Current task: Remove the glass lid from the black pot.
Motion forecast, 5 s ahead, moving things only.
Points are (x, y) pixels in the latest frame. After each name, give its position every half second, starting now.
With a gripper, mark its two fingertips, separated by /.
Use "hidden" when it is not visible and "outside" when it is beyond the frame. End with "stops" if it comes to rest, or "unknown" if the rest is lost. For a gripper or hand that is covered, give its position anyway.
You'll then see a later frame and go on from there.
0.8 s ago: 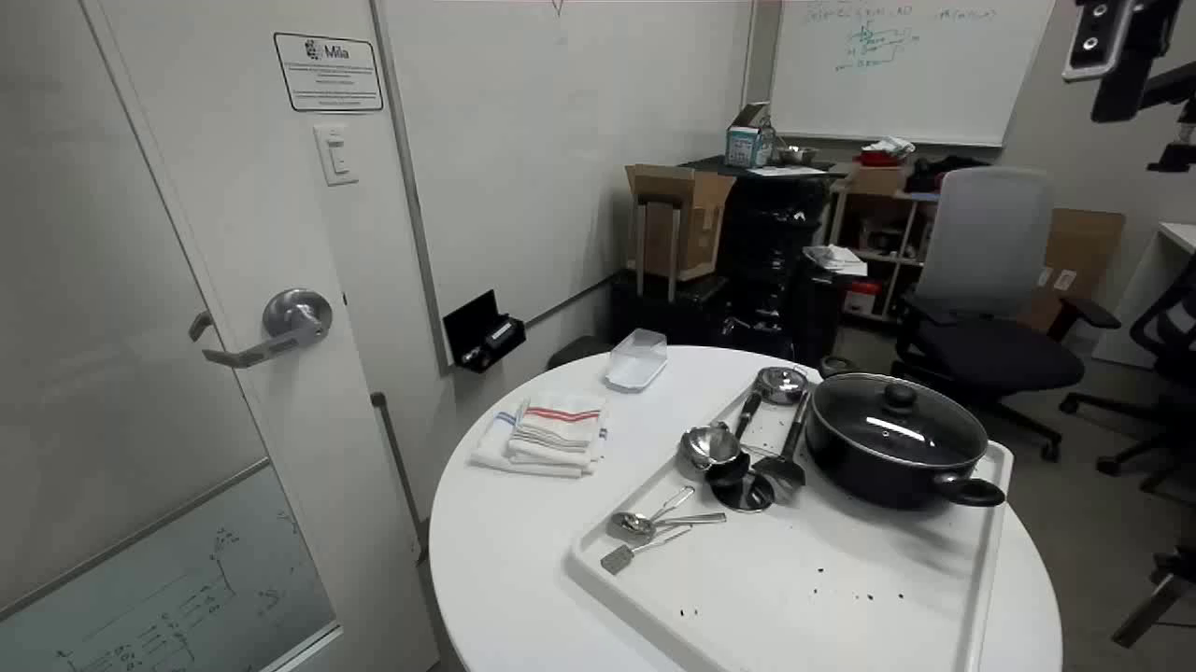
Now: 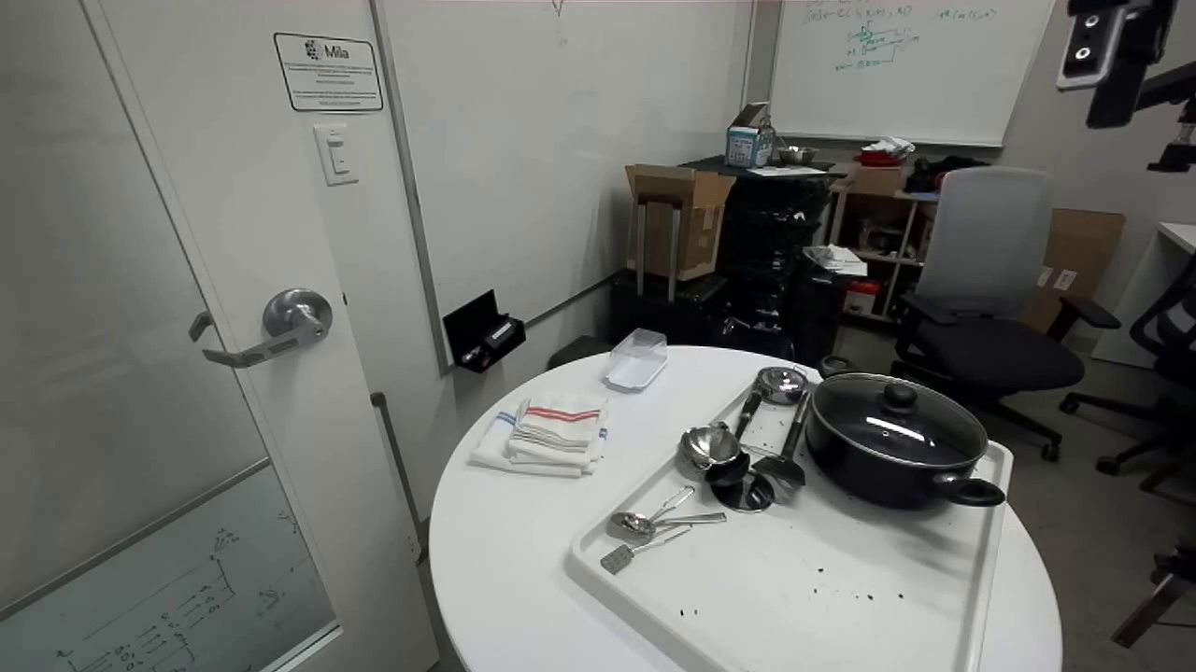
gripper: (1100, 126)/(1071, 93) (1031, 175)/(989, 159) (997, 227)/(945, 230) (978, 270)/(921, 280) (963, 297)/(905, 307) (956, 321)/(900, 329) (943, 349)/(889, 357) (930, 369)/(878, 379) (933, 379)/(881, 390) (935, 386)/(883, 398) (920, 392)/(888, 399)

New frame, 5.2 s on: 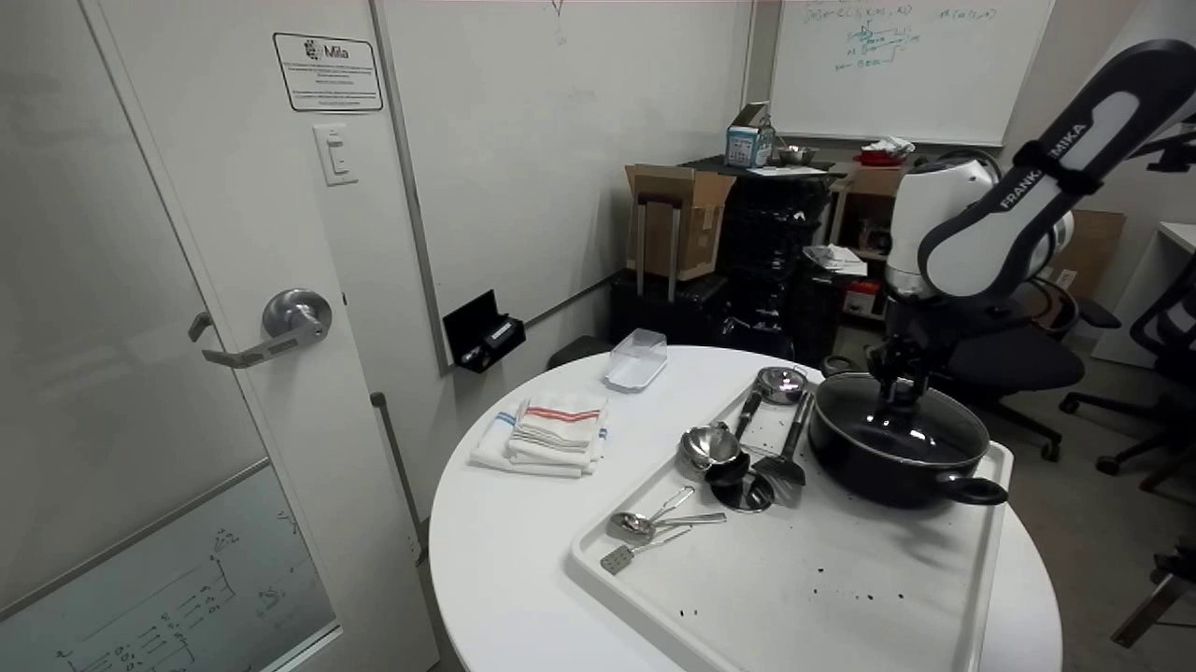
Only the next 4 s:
glass lid with black knob: (903, 418) (900, 415) (893, 401) (888, 444) (882, 487) (876, 529) (875, 565) (861, 579) (852, 584)
gripper: (916, 393)/(889, 399) (915, 391)/(888, 397) (907, 377)/(880, 382) (902, 389)/(875, 398) (897, 438)/(872, 456) (886, 485)/(862, 510) (884, 524)/(862, 551) (868, 541)/(847, 565) (862, 541)/(838, 563)

